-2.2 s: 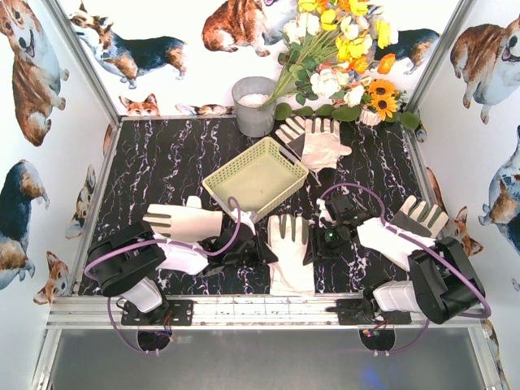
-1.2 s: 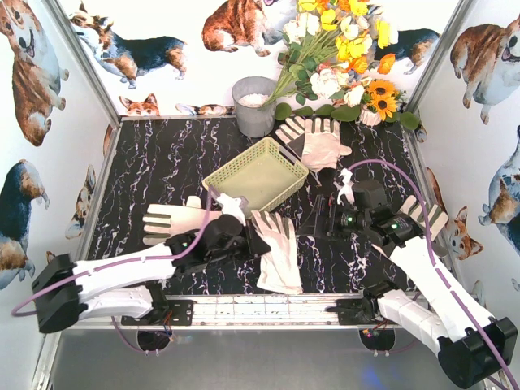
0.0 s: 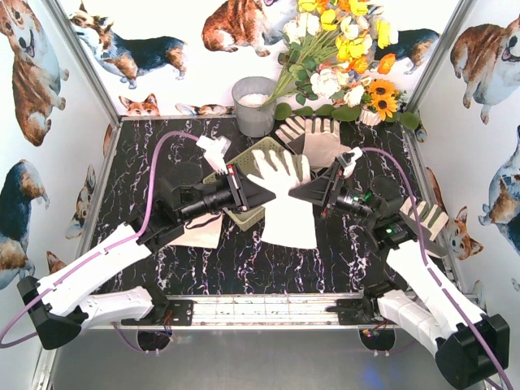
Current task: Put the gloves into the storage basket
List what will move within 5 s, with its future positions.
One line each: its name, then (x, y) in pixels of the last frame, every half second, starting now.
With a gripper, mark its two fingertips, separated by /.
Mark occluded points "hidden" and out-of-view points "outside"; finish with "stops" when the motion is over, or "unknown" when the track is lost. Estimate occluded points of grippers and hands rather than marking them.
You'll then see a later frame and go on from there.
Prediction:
cream work glove: (287, 201) (286, 192) (284, 186) (282, 184) (279, 186) (267, 180) (249, 177) (247, 179) (249, 182) (250, 185) (251, 189)
robot's left gripper: (275, 193)/(275, 193) (278, 186)/(278, 186) (277, 175)/(277, 175) (269, 174)/(269, 174) (264, 179)/(264, 179) (254, 166)/(254, 166) (235, 162)/(235, 162) (237, 166)/(237, 166) (240, 171)/(240, 171) (235, 161)/(245, 163) (225, 152)/(238, 153)
robot's right gripper: (287, 192)/(288, 204) (288, 184)/(283, 196) (289, 177)/(279, 191) (289, 178)/(283, 185) (287, 184)/(287, 184) (270, 180)/(271, 181) (251, 175)/(252, 176) (251, 179)/(252, 179) (252, 185)/(253, 185) (257, 196)/(258, 197) (253, 195)/(258, 197)

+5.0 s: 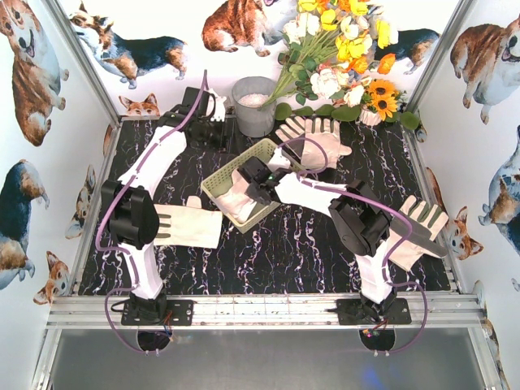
cream and gray work glove: (185, 224) (185, 224) (185, 224) (185, 224) (185, 224) (185, 224) (184, 230) (183, 249) (186, 264) stops
robot's left gripper: (225, 152)/(238, 153) (227, 153)/(240, 153) (224, 155)/(238, 155) (190, 171)/(208, 168) (173, 198)/(182, 191) (177, 206)/(183, 200) (185, 211)/(187, 209) (198, 238)/(199, 238) (203, 238)/(214, 237) (207, 253)/(223, 253) (212, 254)/(223, 254)
robot's right gripper: (253, 194)/(258, 197) (253, 191)/(268, 197) (258, 177)/(277, 181) (284, 167)/(303, 169) (305, 172)/(326, 174) (304, 170)/(324, 173) (300, 171)/(318, 176) (297, 171)/(315, 178) (300, 178)/(318, 183) (304, 191)/(323, 194) (300, 199)/(317, 203)

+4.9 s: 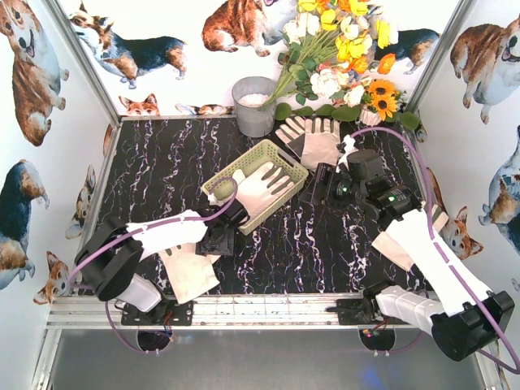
cream and gray work glove: (186, 264) (188, 262) (205, 260) (237, 262) (268, 264) (277, 267) stops
robot's left gripper: (210, 254)/(224, 255) (216, 252)/(216, 252) (233, 240)/(233, 240) (302, 235)/(302, 235) (275, 243)/(275, 243) (248, 264)/(251, 263) (246, 261)/(252, 258) (247, 259)/(247, 259) (242, 259)/(244, 258) (225, 236)/(248, 226) (183, 197)/(208, 183)
robot's right gripper: (300, 199)/(318, 202) (299, 199)/(316, 202) (301, 201)/(318, 204) (307, 206)/(326, 209) (314, 220)/(334, 225) (302, 243)/(314, 248) (294, 253)/(303, 257) (297, 258)/(301, 260) (292, 241)/(295, 243) (311, 219)/(326, 222) (360, 211)/(378, 222)

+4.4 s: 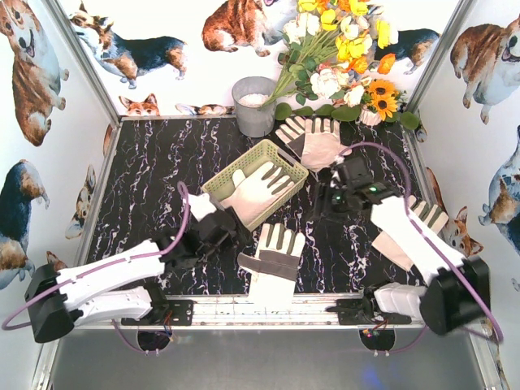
cream and gray work glove: (411, 233) (411, 233) (411, 233) (411, 233) (406, 231) (373, 223) (342, 235) (335, 252) stops
robot's left gripper: (229, 241)/(249, 232) (186, 201)/(211, 186) (184, 184)/(210, 173) (184, 184)/(209, 172) (177, 185)/(203, 173) (179, 186)/(205, 174) (186, 188)/(211, 178) (196, 209)/(220, 199) (214, 257)/(230, 246) (238, 271)/(250, 264) (248, 262)/(248, 262)
robot's right gripper: (307, 220)/(320, 224) (353, 210)/(372, 220) (379, 219)/(393, 232) (376, 231)/(384, 238) (379, 236)/(379, 236) (348, 223)/(348, 224) (317, 248)/(317, 248) (315, 271)/(319, 272) (296, 253)/(305, 259) (290, 257)/(297, 262) (291, 255)/(291, 255)

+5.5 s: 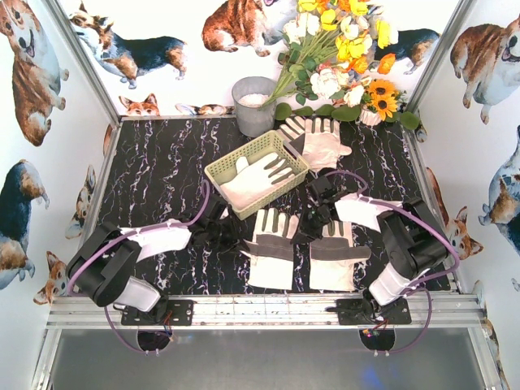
cream and gray work glove: (333, 251) (333, 251) (333, 251) (333, 251) (335, 252) (340, 239) (309, 244) (292, 244) (281, 247) (271, 251) (271, 251)
robot's left gripper: (247, 251)/(249, 250) (232, 239)/(252, 230) (225, 223)/(247, 215) (218, 228)/(241, 220) (218, 228)/(241, 220) (232, 221)/(254, 214) (234, 226)/(256, 217) (229, 231)/(250, 221) (224, 237)/(244, 227) (230, 244)/(248, 234) (237, 247)/(246, 243)
robot's right gripper: (292, 244)/(292, 244) (310, 228)/(321, 234) (354, 236)/(369, 251) (358, 246)/(370, 262) (362, 256)/(364, 258) (355, 227)/(356, 228) (318, 233)/(318, 233) (291, 226)/(292, 226) (267, 237)/(269, 238) (253, 228)/(268, 233) (280, 238)/(294, 244)

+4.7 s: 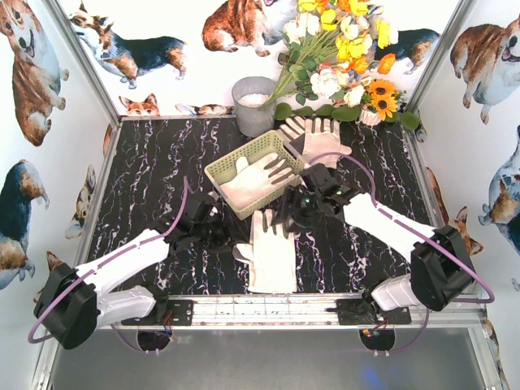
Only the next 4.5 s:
robot's left gripper: (234, 247)/(247, 241) (237, 249)/(245, 245) (236, 253)/(245, 249) (241, 250)/(241, 250) (236, 246)/(236, 246) (232, 253)/(232, 253) (234, 251)/(234, 251) (233, 253)/(233, 253) (223, 250)/(234, 245) (248, 244)/(254, 242)
robot's right gripper: (271, 226)/(285, 232) (286, 241)/(298, 247) (285, 248)/(295, 253) (288, 251)/(288, 251) (287, 248)/(287, 248) (284, 253)/(284, 253) (287, 251)/(287, 251) (286, 252)/(286, 252) (285, 245)/(293, 248) (284, 254)/(295, 261)

